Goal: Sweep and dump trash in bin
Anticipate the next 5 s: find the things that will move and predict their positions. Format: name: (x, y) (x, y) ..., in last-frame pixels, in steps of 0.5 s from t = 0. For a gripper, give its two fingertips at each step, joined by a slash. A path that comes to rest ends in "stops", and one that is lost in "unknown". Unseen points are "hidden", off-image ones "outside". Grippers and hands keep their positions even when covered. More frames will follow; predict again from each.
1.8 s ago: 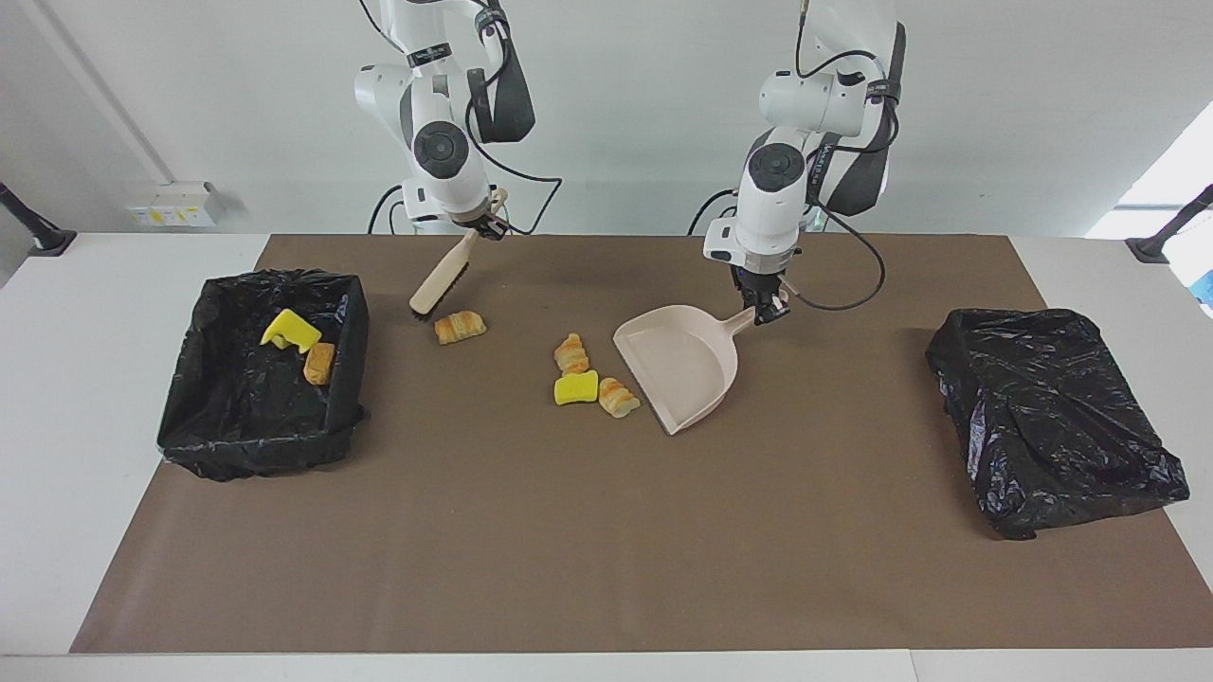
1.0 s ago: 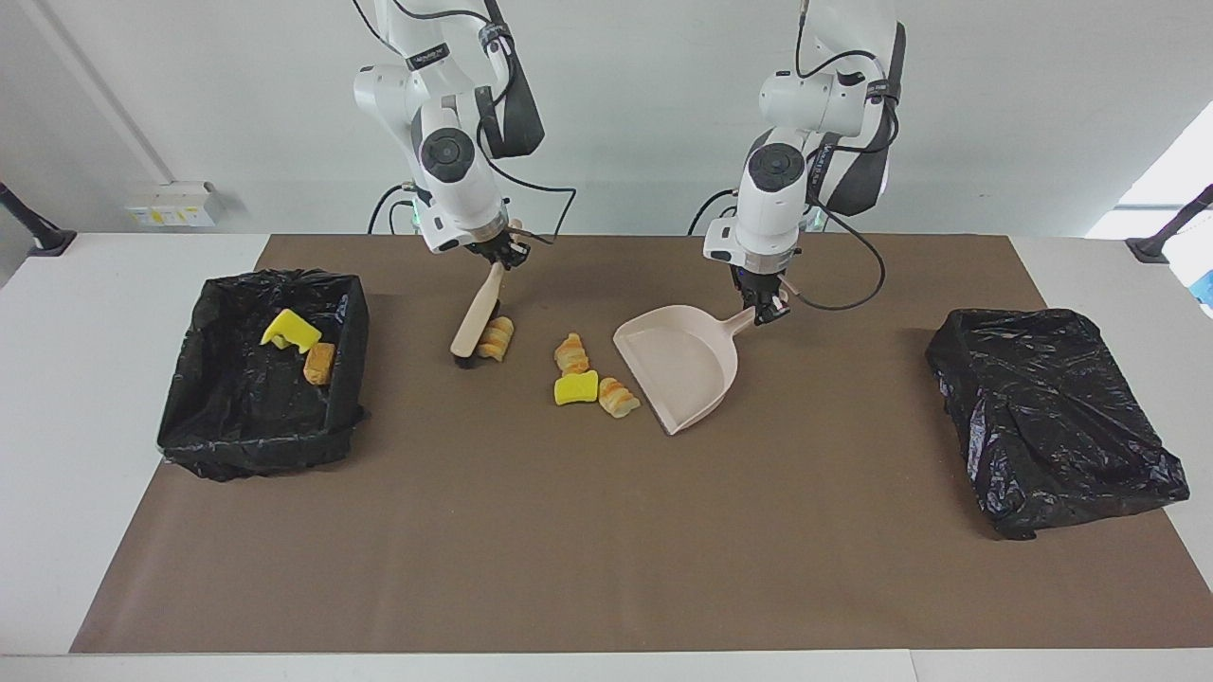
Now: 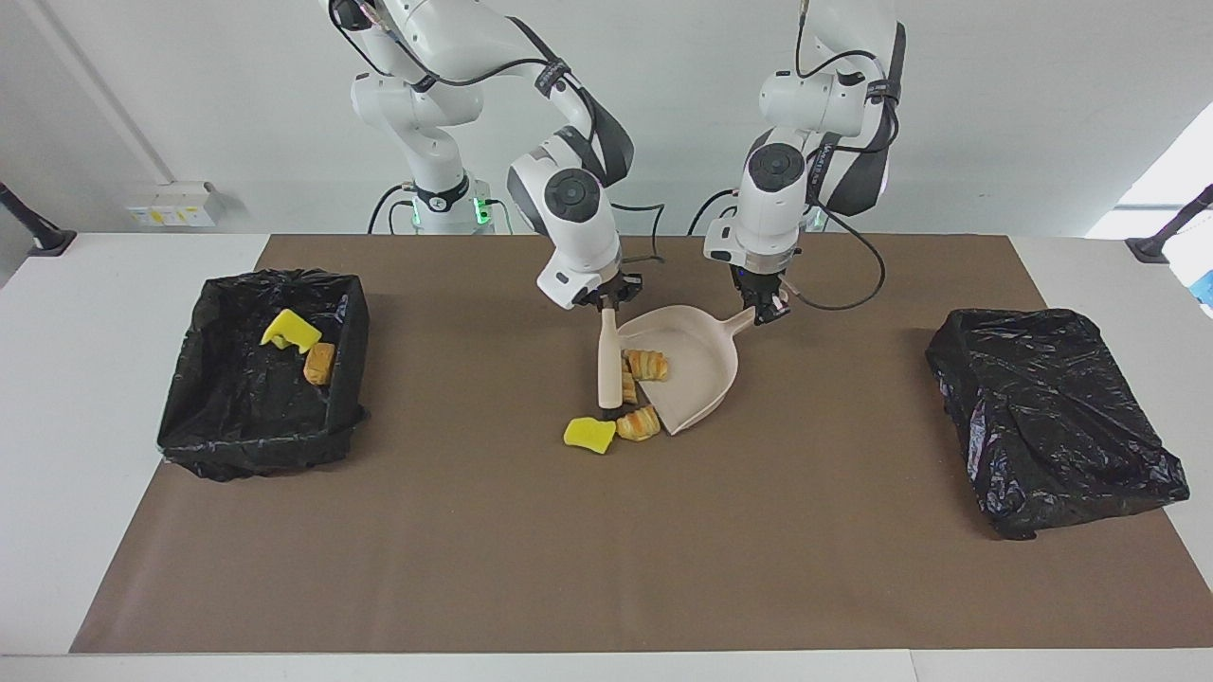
beige hand brush: (608, 356) (640, 336) (555, 390) (577, 409) (635, 368) (635, 377) (630, 401) (640, 395) (614, 385) (591, 381) (586, 366)
small croissant: (624, 381) (666, 357) (662, 360) stops
small croissant: (646, 364) (692, 347) stops
small croissant: (639, 424) (639, 424) (639, 424) (644, 426) (673, 436) (671, 439) (677, 439) (686, 410) (679, 397) (677, 396) (685, 402)
yellow and green sponge: (589, 434) (588, 425) (591, 424) (608, 421) (683, 405) (695, 409) (688, 417) (696, 402) (695, 395) (686, 421) (678, 450)
robot's right gripper: (609, 304)/(622, 303) (598, 284)/(611, 281) (528, 341)/(542, 338) (550, 364)/(562, 360) (602, 335)/(613, 328) (593, 338)/(604, 331) (590, 385)/(602, 378) (599, 358)/(609, 350) (583, 343)/(593, 335) (519, 322)/(531, 314) (550, 332)/(562, 324)

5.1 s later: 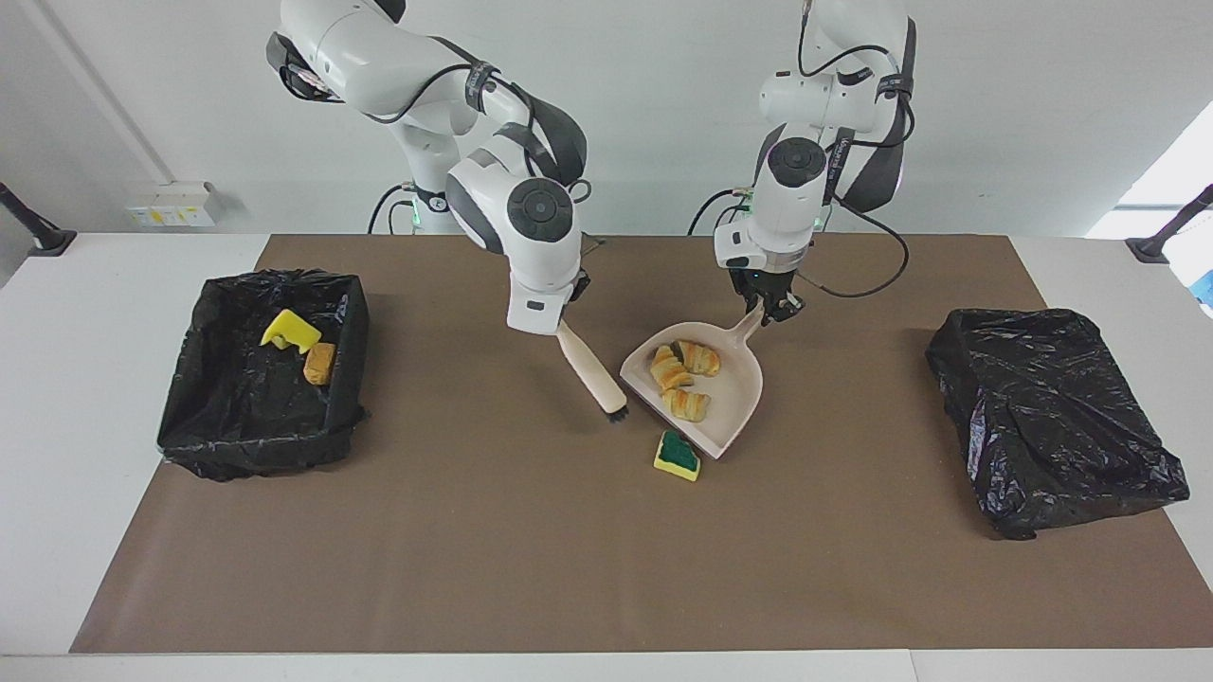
beige hand brush: (586, 364) (611, 400) (616, 426) (637, 395) (644, 368) (637, 391) (653, 398) (656, 387) (656, 337) (610, 313) (599, 305)
beige dustpan: (699, 379) (718, 384) (718, 385) (718, 381) (720, 375) (720, 373) (720, 373) (720, 373) (717, 370) (713, 369) (729, 360)
small croissant: (669, 368) (686, 375) (686, 375) (687, 371) (689, 365) (690, 362) (690, 362) (690, 362) (688, 347) (679, 354) (695, 341)
small croissant: (697, 356) (714, 362) (715, 362) (713, 358) (715, 352) (715, 349) (715, 349) (715, 349) (723, 349) (718, 349) (737, 341)
small croissant: (686, 404) (705, 411) (705, 411) (706, 407) (707, 401) (707, 398) (707, 396) (709, 394) (736, 384) (735, 385) (750, 379)
yellow and green sponge: (677, 455) (677, 455) (687, 469) (700, 455) (701, 444) (699, 441) (703, 441) (705, 434) (715, 408) (711, 407) (722, 398)
robot's left gripper: (758, 313)/(771, 322) (761, 314)/(776, 322) (761, 314)/(776, 323) (761, 310)/(776, 319) (762, 304)/(776, 313) (762, 301)/(776, 309) (762, 301)/(776, 309) (762, 300)/(776, 309) (760, 298)/(774, 307) (759, 300)/(772, 310) (784, 295)/(797, 306)
robot's right gripper: (553, 339)/(565, 331) (569, 369)/(579, 361) (579, 390)/(591, 384) (603, 352)/(614, 345) (607, 320)/(619, 311) (594, 357)/(606, 349) (611, 368)/(622, 361) (621, 335)/(630, 326) (601, 292)/(611, 283) (570, 267)/(581, 260) (581, 250)/(594, 248)

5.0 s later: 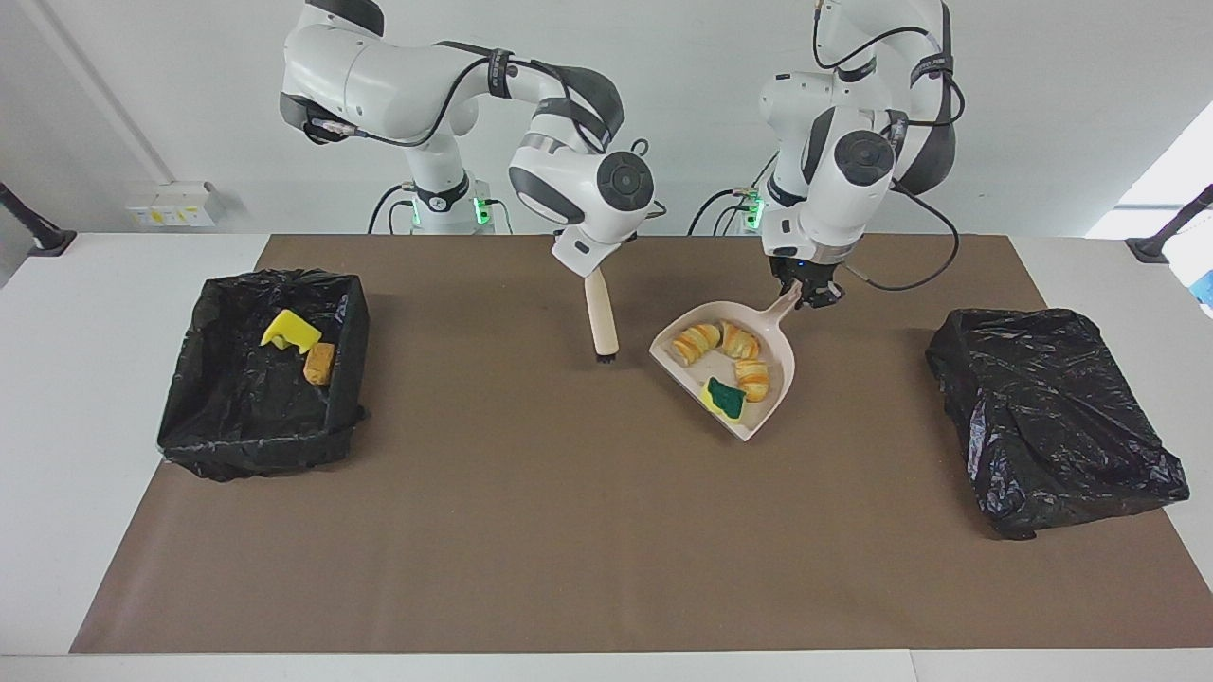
beige hand brush: (599, 305) (621, 290) (637, 283) (665, 274) stops
beige dustpan: (730, 360) (818, 336) (876, 328) (1016, 317) (1111, 326) (1137, 357) (1151, 365) (1171, 359) (1164, 359) (1097, 367) (977, 397)
small croissant: (696, 341) (776, 312) (835, 301) (969, 291) (1063, 299) (1084, 333) (1045, 354) (1010, 367) (1003, 369) (1003, 369) hidden
small croissant: (737, 341) (824, 317) (882, 310) (1020, 303) (1119, 312) (1143, 344) (1080, 379) (1042, 399) (1033, 404) (1033, 404) hidden
small croissant: (751, 379) (835, 357) (891, 349) (1027, 343) (1121, 354) (1129, 387) (1026, 400) (1012, 398) (1008, 398) (1008, 398) hidden
yellow and green sponge: (722, 398) (801, 370) (855, 360) (983, 345) (1069, 354) (1075, 398) (1039, 428) (1028, 431) (1025, 432) (1025, 432) hidden
robot's left gripper: (786, 295)/(799, 305) (889, 274)/(902, 287) (1040, 264)/(1053, 279) (1125, 271)/(1138, 287) outside outside outside outside outside (1165, 263)/(1194, 273) (966, 289)/(991, 294)
robot's right gripper: (583, 250)/(596, 248) (616, 247)/(628, 248) (650, 234)/(662, 233) (655, 245)/(667, 243) (633, 248)/(670, 246) (609, 244)/(657, 238) (600, 246)/(650, 238) (586, 245)/(638, 231) (533, 263)/(586, 243) (478, 280)/(535, 258) (425, 290)/(486, 269)

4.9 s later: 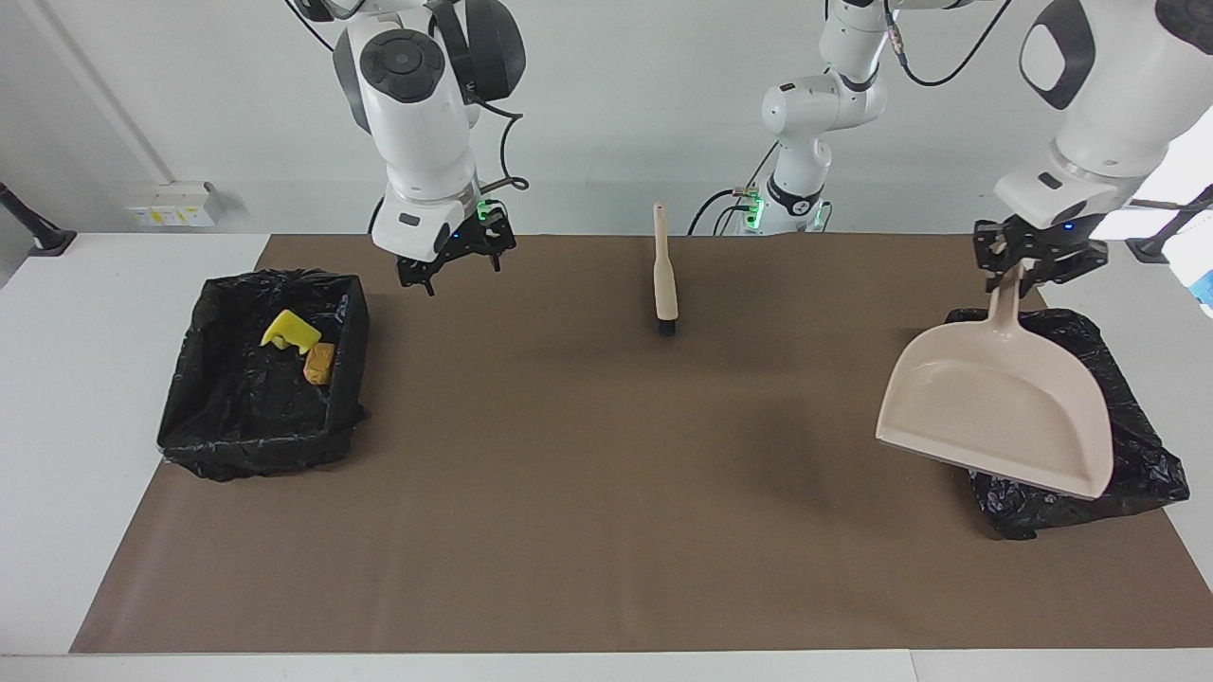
beige dustpan: (997, 398) (851, 406) (731, 432) (672, 448) (656, 451) stops
robot's left gripper: (991, 287)/(1016, 292) (823, 307)/(845, 309) (707, 342)/(726, 344) (666, 366)/(683, 368) (654, 370)/(671, 372) (647, 371)/(665, 373) (649, 373)/(700, 375) (748, 358)/(803, 361) (829, 301)/(888, 310) (881, 241)/(945, 249) (909, 209)/(976, 215)
robot's right gripper: (431, 289)/(491, 268) (383, 300)/(449, 283) (307, 309)/(378, 300) (292, 288)/(362, 282) (281, 269)/(350, 266) stops

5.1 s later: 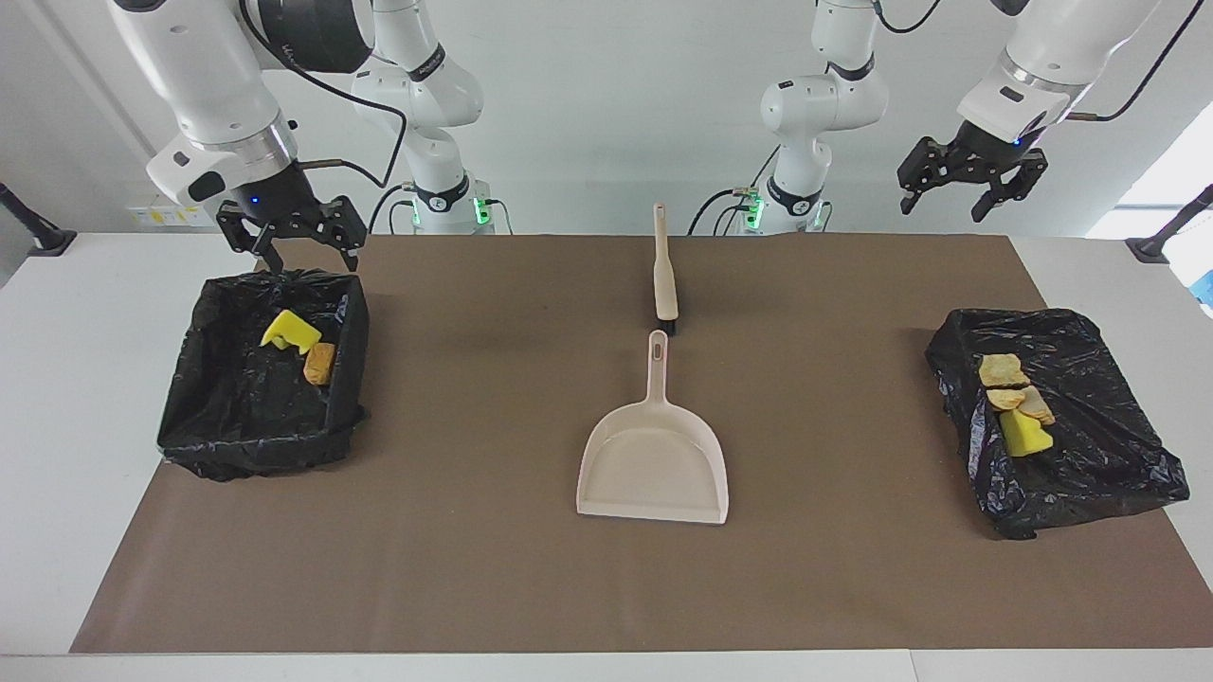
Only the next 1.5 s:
robot's left gripper: (910, 210)/(977, 216) (920, 210)/(986, 215) (932, 206)/(998, 211) (932, 202)/(1000, 207)

